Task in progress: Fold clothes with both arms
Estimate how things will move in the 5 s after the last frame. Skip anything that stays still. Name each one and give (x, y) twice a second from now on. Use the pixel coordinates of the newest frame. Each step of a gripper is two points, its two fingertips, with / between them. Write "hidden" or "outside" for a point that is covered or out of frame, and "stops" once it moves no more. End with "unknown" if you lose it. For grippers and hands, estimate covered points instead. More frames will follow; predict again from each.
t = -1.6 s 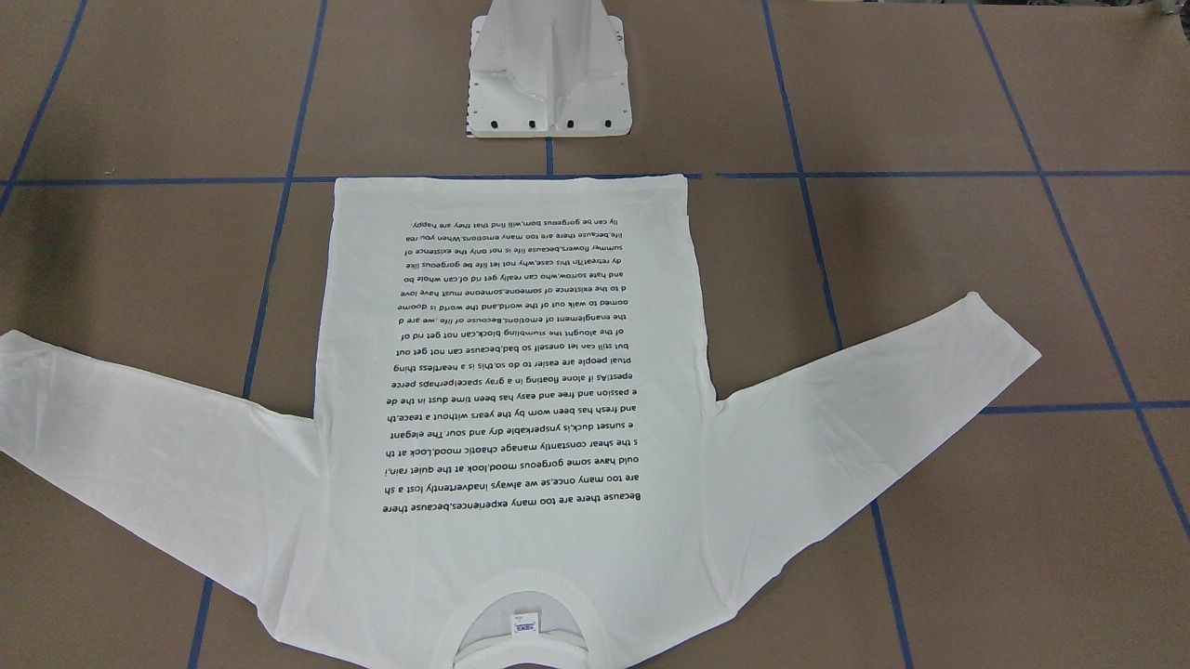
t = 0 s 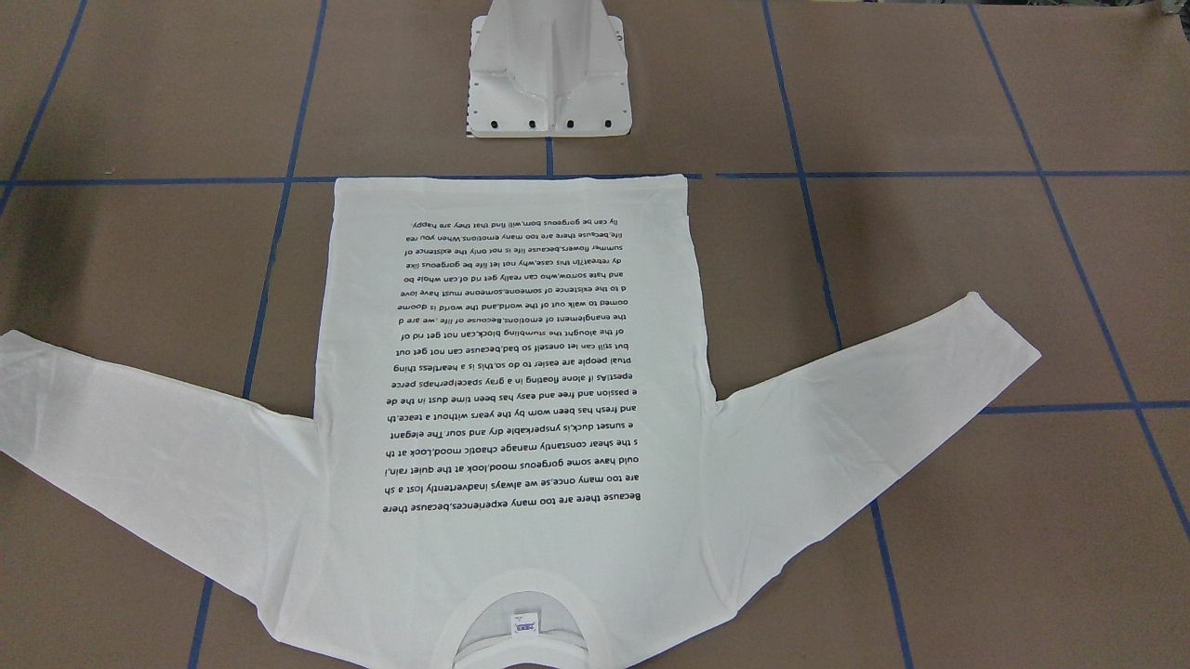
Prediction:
white long-sleeve shirt with black text: (515, 435) (515, 435) (515, 435) (515, 435) (515, 435) (515, 435) (515, 435) (532, 435) (548, 435) (563, 433) (578, 431)
robot's right gripper: outside outside (23, 346)/outside (27, 343)/outside (26, 342)/outside (17, 340)/(13, 339) (18, 336)/(18, 335) (54, 357)/(54, 357) (232, 392)/(232, 392) (476, 412)/(476, 412) (591, 399)/(590, 399)

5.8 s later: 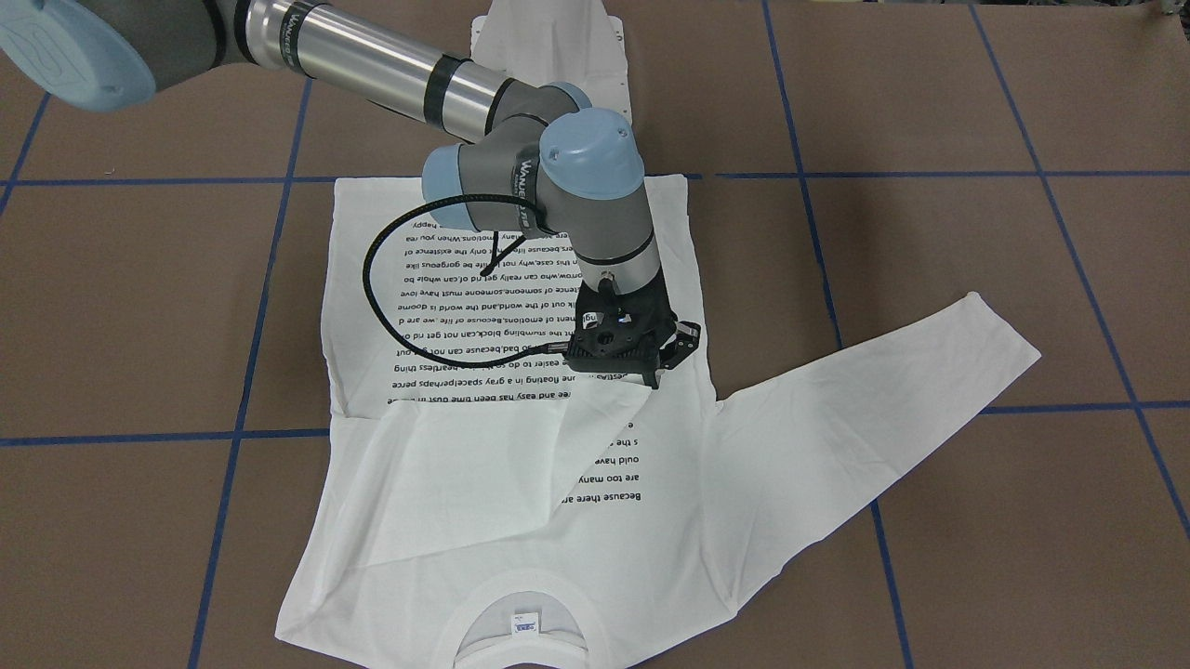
robot's left gripper: outside outside outside outside outside/(1162, 283) (1102, 316)/(1041, 304) (1027, 311)/(979, 308) (987, 306)/(946, 307) (995, 303)/(955, 306) (989, 301)/(952, 304) (970, 307)/(969, 307)
robot's right gripper: (653, 384)/(653, 384) (673, 378)/(673, 378) (700, 387)/(699, 387) (725, 374)/(687, 377) (719, 357)/(647, 359) (560, 359)/(494, 355) (488, 350)/(424, 345) (480, 349)/(417, 343) stops

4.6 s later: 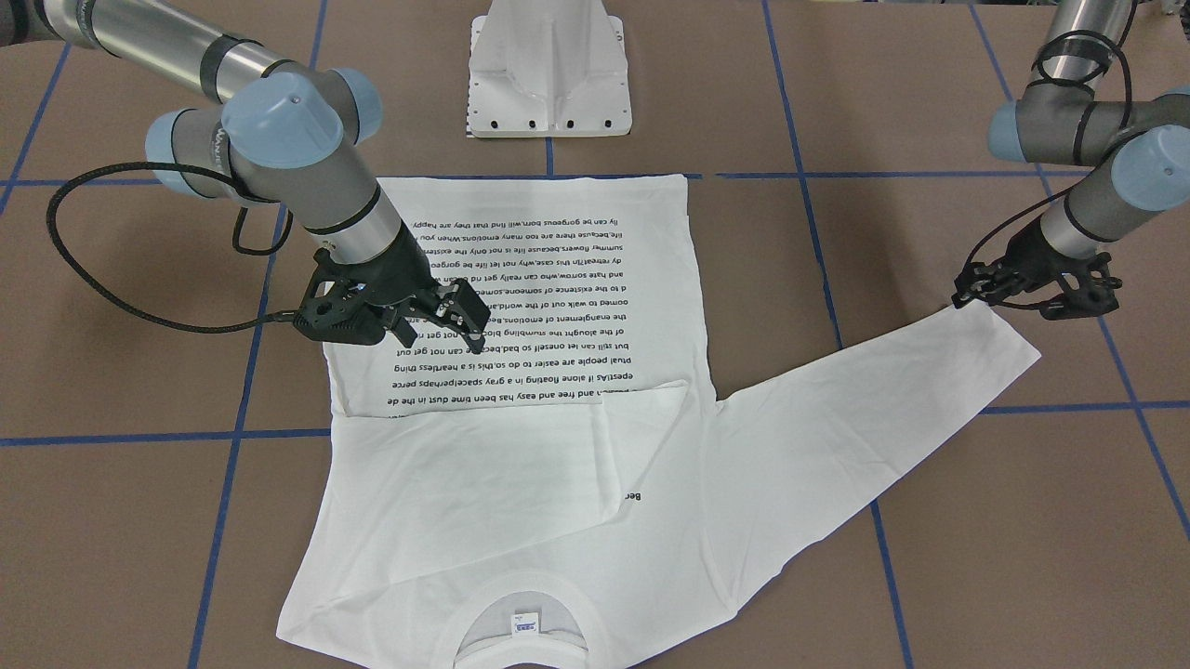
white long-sleeve shirt with black text: (584, 431) (577, 432) (571, 432) (564, 433) (545, 433) (525, 432) (517, 429) stops
robot's left gripper: (988, 302)/(953, 304) (969, 306)/(969, 306) (955, 302)/(955, 302) (876, 332)/(876, 332) (717, 353)/(716, 352) (521, 394)/(521, 394) (414, 372)/(413, 372) (389, 356)/(389, 356) (371, 351)/(362, 349) (393, 331)/(322, 314) (527, 255)/(463, 237)
robot's right gripper: (478, 349)/(415, 343) (478, 347)/(415, 342) (479, 347)/(416, 342) (464, 354)/(401, 348) (426, 359)/(363, 353) (372, 369)/(308, 363) (300, 363)/(236, 355) (250, 354)/(185, 347) (241, 352)/(175, 344) (257, 351)/(192, 342) (363, 318)/(306, 306)

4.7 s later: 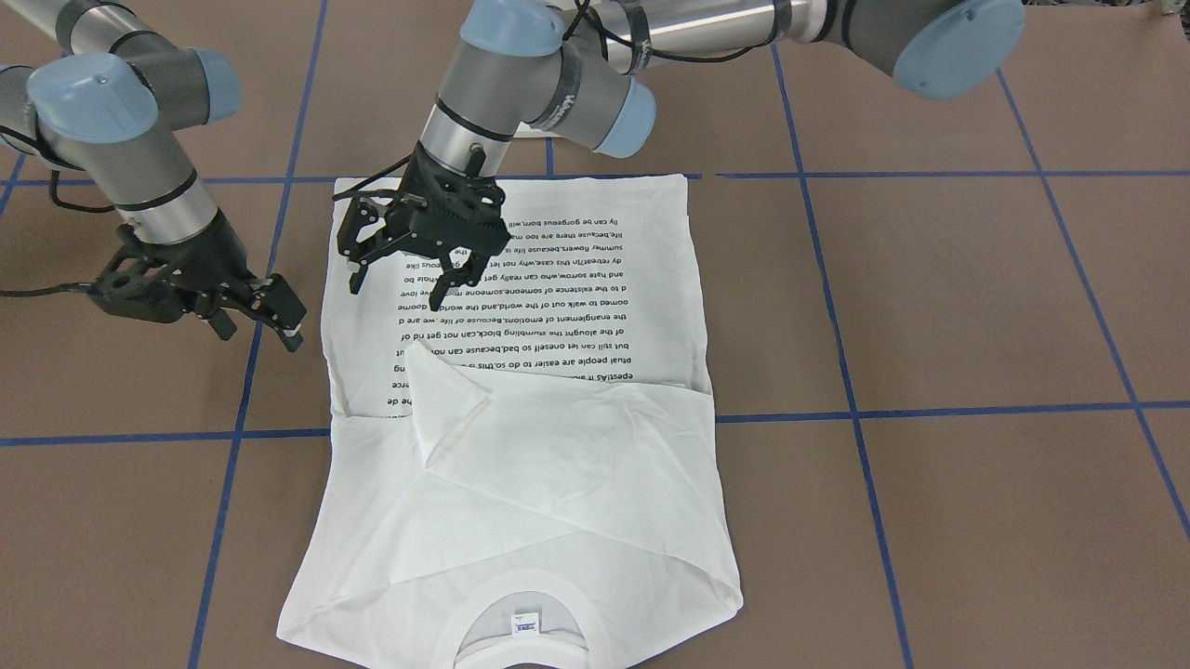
robot's left gripper: (431, 307)/(359, 290) (581, 229)/(521, 209) (609, 218)/(549, 195) (610, 219)/(550, 197) (610, 221)/(550, 199) (611, 222)/(551, 201) (612, 221)/(551, 199) (623, 223)/(563, 203) (669, 202)/(622, 198) (695, 178)/(657, 182) (700, 185)/(666, 192)
robot's right gripper: (297, 346)/(236, 336) (388, 289)/(335, 276) (400, 224)/(359, 201) (366, 193)/(335, 171) (366, 194)/(339, 176) (353, 195)/(329, 179) (346, 190)/(337, 184) (348, 178)/(347, 178) (350, 171)/(350, 171) stops

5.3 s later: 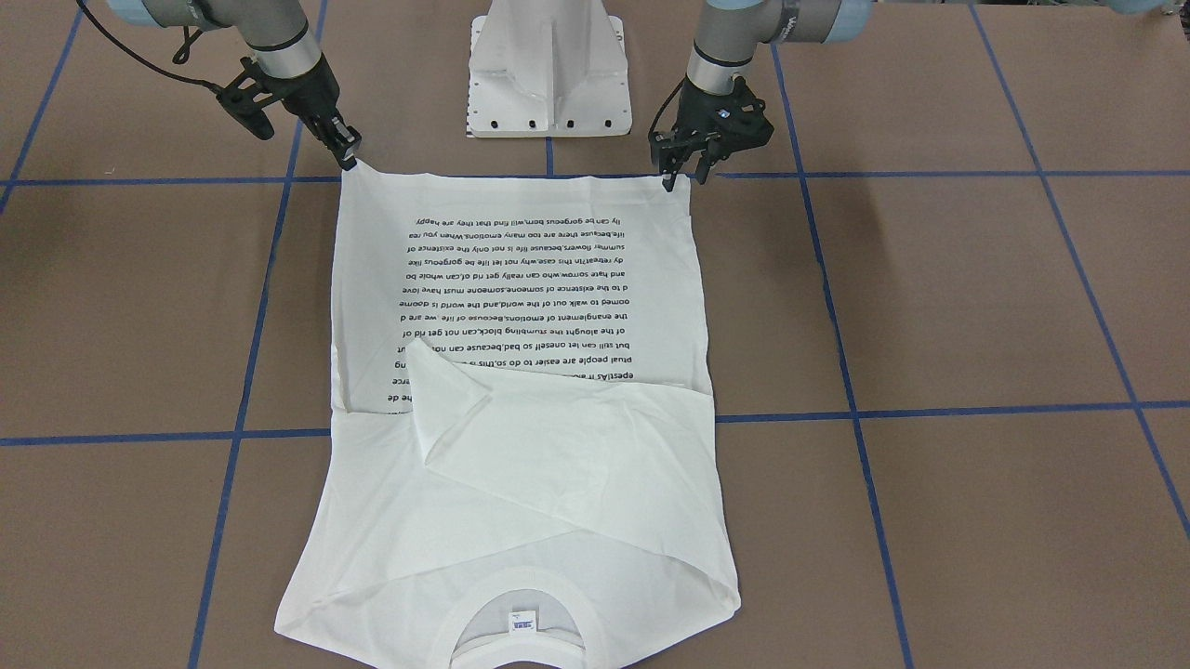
white long-sleeve shirt with black text: (513, 427) (513, 427) (513, 427) (513, 427) (515, 424) (527, 406) (537, 390) (541, 384) (541, 395) (541, 406) (541, 422)
robot's left gripper: (697, 184)/(666, 191) (697, 184)/(668, 190) (695, 184)/(671, 190) (681, 183)/(679, 183) (678, 175)/(678, 175) (684, 142)/(684, 142) (692, 127)/(692, 127) (684, 113)/(683, 113) (685, 134)/(685, 134) (700, 201)/(700, 201) (738, 263)/(737, 263)
robot's right gripper: (350, 168)/(349, 167) (351, 168)/(351, 167) (353, 168)/(352, 167) (351, 168)/(350, 167) (350, 169)/(349, 168) (357, 165)/(356, 165) (371, 160)/(371, 159) (379, 142)/(378, 142) (364, 155)/(363, 154) (355, 208)/(354, 207) (333, 269)/(332, 269)

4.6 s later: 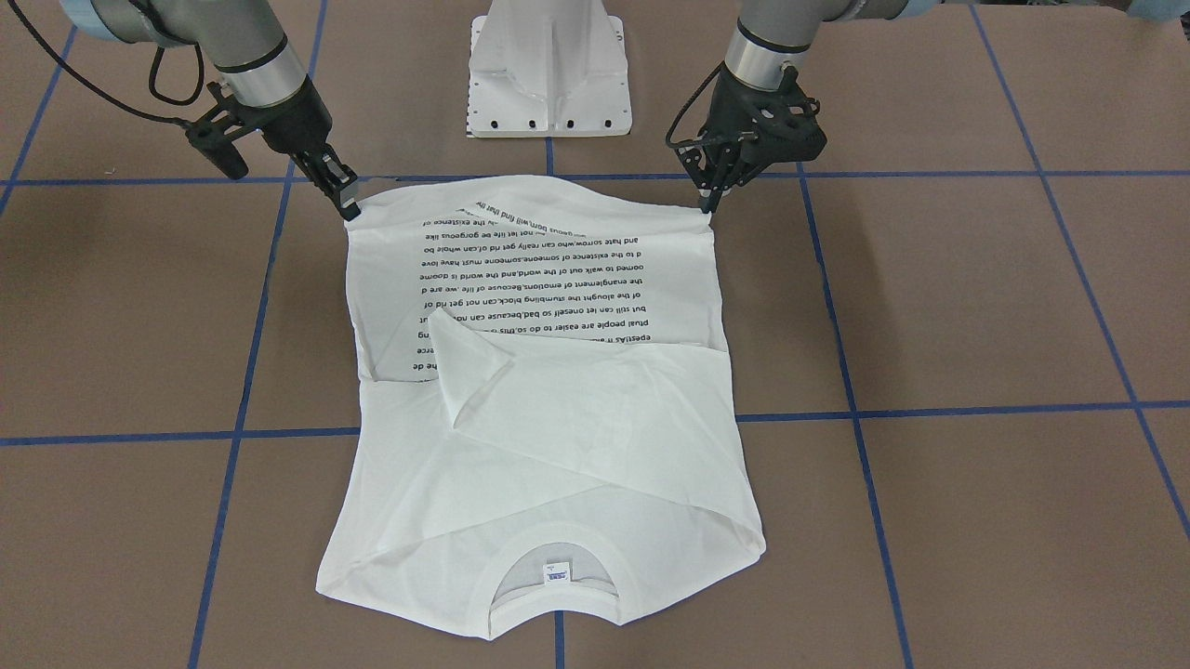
white long-sleeve shirt with black text: (541, 407) (540, 424) (540, 440) (539, 457) (540, 464) (541, 469) stops
robot's left gripper: (705, 210)/(704, 210) (740, 269)/(739, 269) (738, 332)/(737, 332) (750, 398)/(750, 398) (748, 449)/(748, 449) (755, 499)/(755, 499) (779, 515)/(778, 515) (784, 519)/(776, 520) (795, 522)/(781, 525) stops
robot's right gripper: (354, 216)/(353, 216) (329, 277)/(328, 276) (311, 360)/(310, 359) (302, 452)/(301, 451) (310, 516)/(309, 515) (313, 545)/(311, 544) (306, 554)/(304, 553) (312, 557)/(309, 554) (325, 561)/(307, 543) (348, 465)/(319, 437) (367, 375)/(342, 346)

